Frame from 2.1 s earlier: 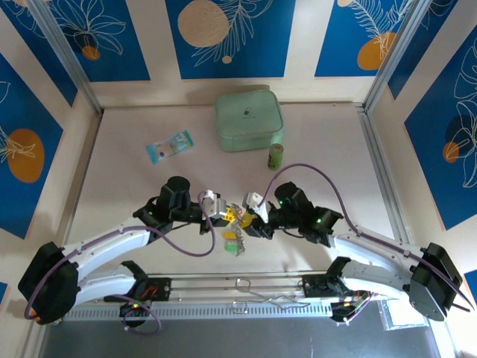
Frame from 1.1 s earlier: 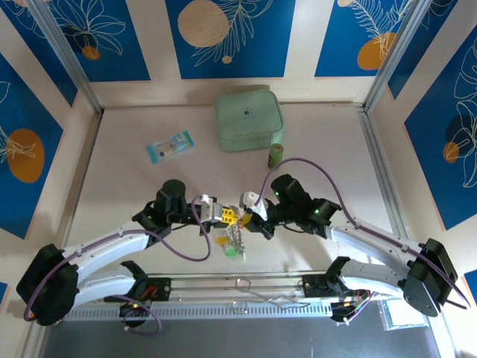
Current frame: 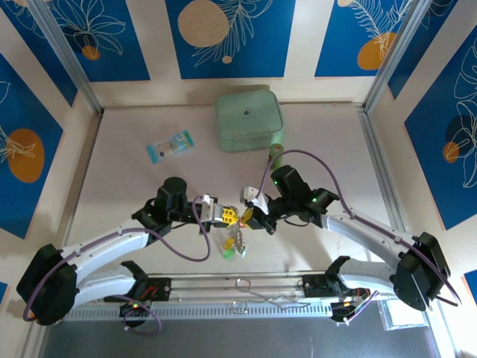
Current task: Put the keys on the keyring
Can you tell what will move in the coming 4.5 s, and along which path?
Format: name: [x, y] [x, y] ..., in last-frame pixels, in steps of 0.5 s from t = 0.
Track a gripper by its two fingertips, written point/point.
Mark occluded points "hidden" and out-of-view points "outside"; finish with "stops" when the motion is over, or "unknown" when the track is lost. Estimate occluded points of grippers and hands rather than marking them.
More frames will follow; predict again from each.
metal keyring disc with tagged keys: [236, 231] [238, 231] [226, 222] [213, 213] [213, 211] [226, 213] stops
key with red tag: [243, 222] [244, 217] [231, 207] [219, 197] [229, 199] [254, 210] [262, 213] stops
robot's left gripper: [237, 219]/[237, 219] [236, 221]/[236, 221] [236, 204]/[237, 222] [179, 161]/[205, 173] [144, 166]/[171, 164] [143, 173]/[171, 171] [131, 169]/[161, 169] [132, 175]/[160, 174] [138, 174]/[164, 175] [139, 171]/[165, 171]
robot's right gripper: [243, 221]/[243, 221] [245, 216]/[245, 216] [250, 209]/[250, 208] [226, 197]/[226, 197] [228, 199]/[228, 198] [261, 207]/[261, 205] [273, 181]/[281, 171] [313, 178]/[324, 177] [306, 166]/[317, 165] [305, 166]/[318, 165]

